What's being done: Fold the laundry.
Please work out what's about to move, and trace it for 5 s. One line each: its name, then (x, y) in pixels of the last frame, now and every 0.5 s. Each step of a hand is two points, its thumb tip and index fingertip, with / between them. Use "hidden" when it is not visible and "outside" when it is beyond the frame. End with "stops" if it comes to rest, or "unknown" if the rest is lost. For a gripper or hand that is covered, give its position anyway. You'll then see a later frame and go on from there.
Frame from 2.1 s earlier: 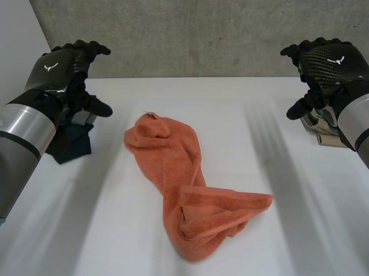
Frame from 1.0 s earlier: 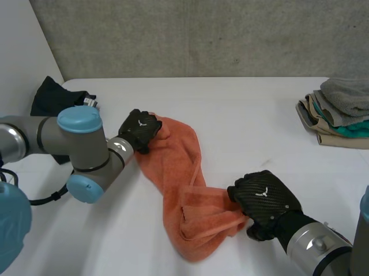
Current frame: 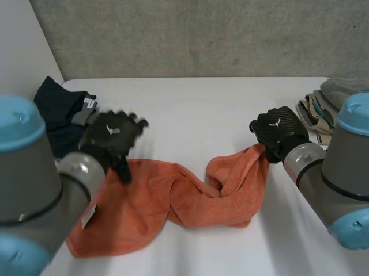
orange towel: (167, 200) (165, 200) (170, 199) (171, 181) (170, 88) (189, 138) (187, 149) (198, 146) (220, 104) (209, 67) (214, 134)
left robot hand: (127, 180)/(146, 124) (123, 189)/(137, 158) (121, 190)/(135, 164) (129, 198)/(144, 160) (131, 136)/(142, 107) (135, 182)/(149, 153) (105, 156)/(119, 118) (90, 136)/(100, 116) (66, 126)/(81, 106) outside (95, 175)/(110, 151)
right robot hand: (269, 158)/(254, 131) (278, 158)/(261, 130) (294, 155)/(274, 128) (292, 149)/(273, 122) (290, 93)/(278, 66) (279, 141)/(267, 117) (293, 153)/(278, 129) (331, 126)/(311, 102) (366, 124)/(341, 99) outside (329, 178)/(308, 156)

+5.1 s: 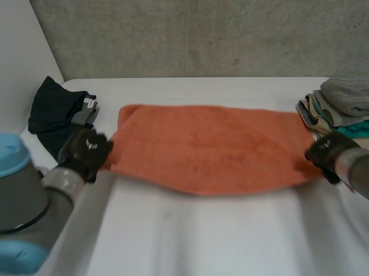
orange towel: (214, 147) (214, 123) (198, 47) (206, 103) (218, 176) (220, 168) (221, 161) (236, 159) (224, 158) (198, 159) (201, 164)
left robot hand: (95, 175)/(110, 151) (95, 109)/(105, 89) (79, 60)/(86, 37) (79, 137)/(92, 114) (86, 217)/(104, 193) (97, 193)/(113, 161) (108, 169)/(122, 129) (114, 152)/(126, 106) (106, 148)/(119, 98) (116, 144)/(130, 90) (143, 159)/(157, 107)
right robot hand: (329, 178)/(308, 156) (333, 108)/(321, 86) (318, 67)/(310, 39) (337, 134)/(321, 109) (356, 204)/(334, 181) (350, 196)/(330, 167) (343, 188)/(325, 153) (339, 183)/(322, 144) outside (187, 172)/(166, 140) (246, 177)/(226, 137)

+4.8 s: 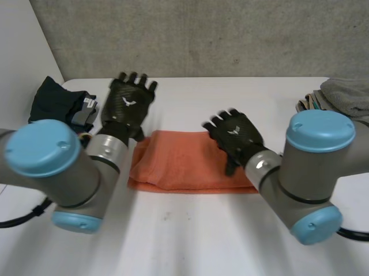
orange towel: (199, 163) (204, 166) (190, 168) (187, 168) (187, 168) (187, 168) (184, 164) (218, 141) (314, 99) (353, 84) (353, 88)
left robot hand: (140, 138)/(155, 84) (146, 190)/(160, 143) (121, 163)/(133, 108) (150, 174)/(161, 123) (160, 168)/(172, 123) (158, 153)/(177, 98) (167, 157)/(188, 100) (175, 153)/(200, 92) (197, 145)/(231, 76) (189, 121)/(216, 49) (161, 86)/(171, 16)
right robot hand: (229, 173)/(205, 125) (271, 182)/(257, 155) (187, 187)/(164, 152) (200, 183)/(183, 141) (220, 171)/(202, 125) (215, 182)/(191, 133) (204, 195)/(183, 157) (199, 176)/(184, 150) outside outside outside

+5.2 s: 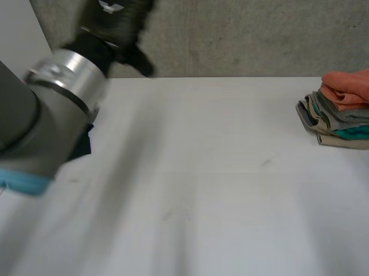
dark navy shorts: (62, 120) (63, 119) (65, 118) (68, 119) (68, 119) (155, 120) (188, 155) (208, 171) (207, 160) (205, 148) (196, 153)
left robot hand: (150, 72)/(153, 3) (60, 99)/(69, 73) (128, 138)/(139, 116) (169, 150)/(183, 123) (65, 124)/(74, 107) (140, 109)/(153, 87) (139, 128)/(153, 85) (143, 129)/(157, 78) (152, 104)/(166, 63) (161, 79)/(176, 47) (148, 94)/(161, 52)
right robot hand: outside (260, 165)/(230, 111) (277, 184)/(248, 133) (295, 170)/(271, 117) (292, 175)/(269, 122) (298, 172)/(276, 118) (285, 174)/(271, 119) (278, 163)/(268, 112) (281, 134)/(268, 91) (283, 104)/(269, 71) (263, 113)/(245, 77)

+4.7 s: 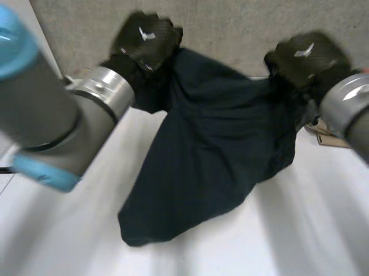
dark navy shorts: (205, 144) (190, 159) (190, 159) (190, 158) (210, 139) (203, 71) (202, 46) (210, 88) (217, 129) (220, 148) (220, 153)
left robot hand: (164, 69)/(179, 41) (137, 110)/(149, 59) (126, 221)/(137, 187) (129, 210)/(137, 181) (110, 132)/(124, 103) outside outside outside (165, 114)/(170, 92) (163, 120)/(171, 84) (161, 125)/(172, 74)
right robot hand: (284, 92)/(269, 63) (249, 128)/(230, 86) (258, 187)/(238, 161) (264, 175)/(247, 152) (320, 120)/(298, 95) outside outside outside (280, 133)/(273, 112) (284, 158)/(272, 125) (278, 176)/(258, 130)

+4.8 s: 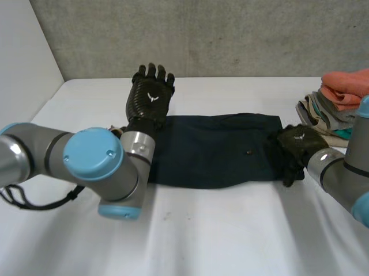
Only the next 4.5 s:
dark navy shorts: (220, 151) (220, 157) (219, 163) (218, 166) (218, 168) (217, 169) (216, 165) (215, 147) (293, 45) (345, 66)
left robot hand: (161, 125)/(171, 76) (161, 125)/(172, 71) (160, 124)/(173, 66) (209, 139)/(225, 99) (191, 163)/(200, 131) (189, 165)/(207, 119) (190, 163)/(219, 101) (191, 160)/(220, 99) (212, 142)/(251, 69) (217, 147)/(259, 73)
right robot hand: (287, 183)/(271, 138) (264, 166)/(239, 117) (241, 148)/(207, 96) (244, 155)/(233, 107) (256, 172)/(240, 128) (247, 192)/(225, 146) (236, 203)/(211, 157) (241, 173)/(224, 139) (337, 62)/(320, 36) outside

